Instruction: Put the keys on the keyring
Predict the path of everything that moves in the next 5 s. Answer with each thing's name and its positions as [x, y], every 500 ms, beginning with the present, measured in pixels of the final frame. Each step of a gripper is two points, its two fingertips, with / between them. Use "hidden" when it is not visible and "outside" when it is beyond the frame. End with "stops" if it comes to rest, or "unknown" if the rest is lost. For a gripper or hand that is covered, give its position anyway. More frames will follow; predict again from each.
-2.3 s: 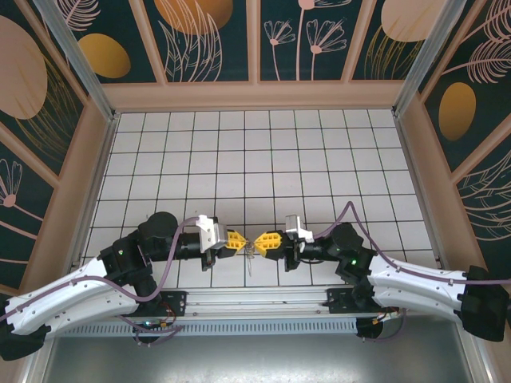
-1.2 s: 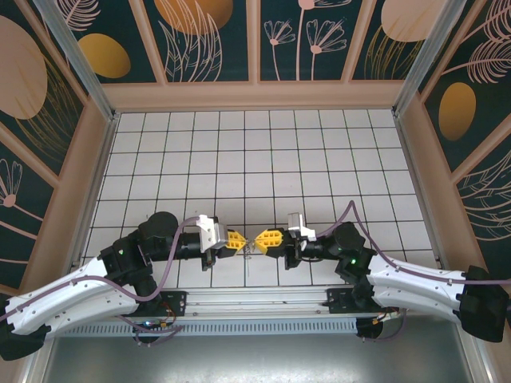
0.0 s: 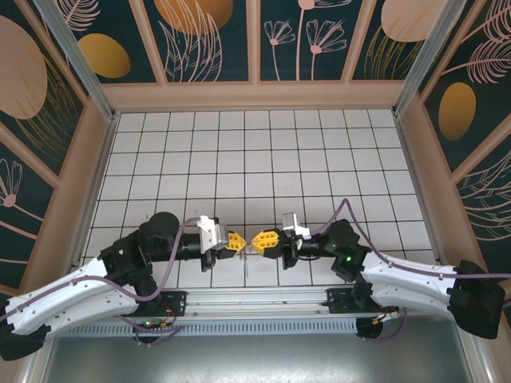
robot's right gripper: [253, 243]/[253, 243] [252, 243]/[252, 243] [252, 243]/[252, 243] [251, 242]/[251, 242] [250, 240]/[250, 240] [250, 238]/[250, 238] [249, 238]/[249, 237] [254, 237]/[254, 229] [260, 242]/[260, 232] [256, 243]/[256, 235] [254, 247]/[254, 237]

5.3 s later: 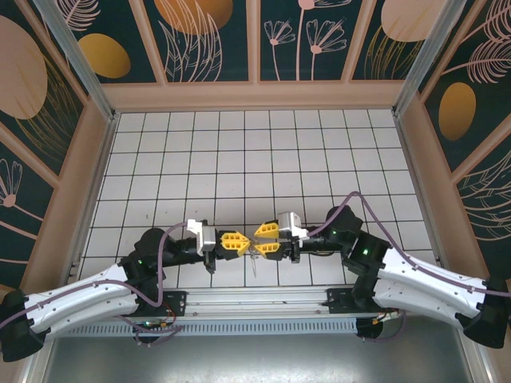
metal keyring plate with rings: [252, 258] [250, 258] [250, 255] [254, 247] [252, 252] [254, 247] [256, 248] [254, 252] [252, 247] [254, 240] [252, 252]
robot's left gripper: [249, 242]/[249, 242] [249, 243]/[249, 243] [251, 238]/[251, 238] [254, 231]/[254, 231] [251, 238]/[251, 238] [253, 236]/[253, 236] [255, 229]/[255, 229] [252, 237]/[252, 237] [255, 229]/[255, 229] [255, 227]/[255, 227] [254, 234]/[254, 234]
robot's right gripper: [255, 247]/[255, 236] [253, 244]/[253, 236] [252, 239]/[252, 238] [256, 232]/[256, 232] [253, 239]/[253, 234] [253, 236]/[253, 236] [257, 230]/[257, 230] [254, 238]/[255, 230] [256, 229]/[256, 229] [257, 228]/[257, 228] [255, 236]/[256, 231]

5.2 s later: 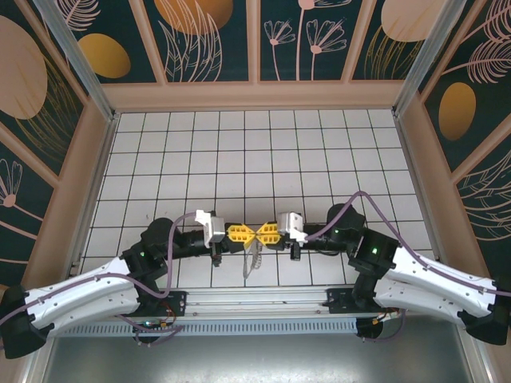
metal keyring plate with rings: [252, 255] [256, 242] [250, 248] [253, 252] [258, 247] [258, 247] [256, 249] [255, 250] [256, 249] [258, 246] [257, 241]
small key with yellow head: [258, 247] [261, 234] [255, 245] [257, 247] [266, 246] [266, 247] [260, 248] [252, 249] [250, 249] [248, 251] [252, 246]
robot's left gripper: [255, 236]/[255, 236] [260, 220]/[260, 222] [254, 237]/[254, 237] [251, 237]/[251, 237] [254, 235]/[254, 235] [257, 227]/[257, 229] [256, 236]/[256, 236] [255, 234]/[255, 234] [251, 236]/[251, 236] [252, 236]/[252, 236] [250, 226]/[251, 229]
robot's right gripper: [257, 236]/[257, 234] [258, 222]/[258, 222] [256, 238]/[256, 234] [254, 238]/[254, 231] [256, 234]/[256, 234] [257, 228]/[257, 228] [256, 237]/[256, 237] [259, 232]/[259, 225] [257, 232]/[259, 221] [253, 232]/[254, 224] [257, 226]/[257, 226]

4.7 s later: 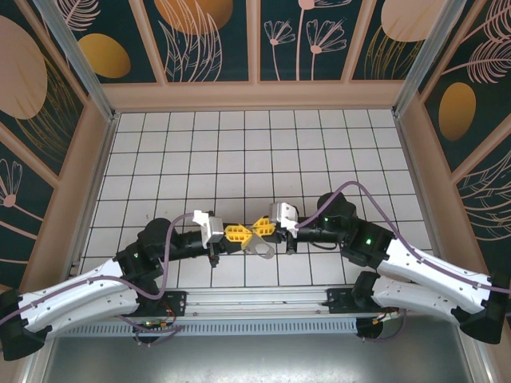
small key with yellow head: [248, 251] [254, 244] [254, 241] [253, 240] [254, 240] [254, 240] [249, 249] [245, 254] [242, 254] [239, 254] [238, 259]
robot's left gripper: [252, 235]/[252, 235] [252, 222]/[254, 228] [253, 225]/[253, 225] [246, 229]/[246, 229] [249, 235]/[249, 235] [250, 236]/[250, 236] [250, 235]/[250, 235] [248, 229]/[248, 229] [251, 235]/[251, 235] stops
robot's right gripper: [254, 229]/[254, 229] [257, 224]/[257, 224] [257, 224]/[257, 224] [262, 228]/[263, 221] [260, 233]/[262, 222] [258, 240]/[259, 228] [256, 233]/[256, 233] [258, 229]/[261, 220] [257, 238]/[259, 224] [255, 241]/[255, 233] [254, 241]/[255, 231]

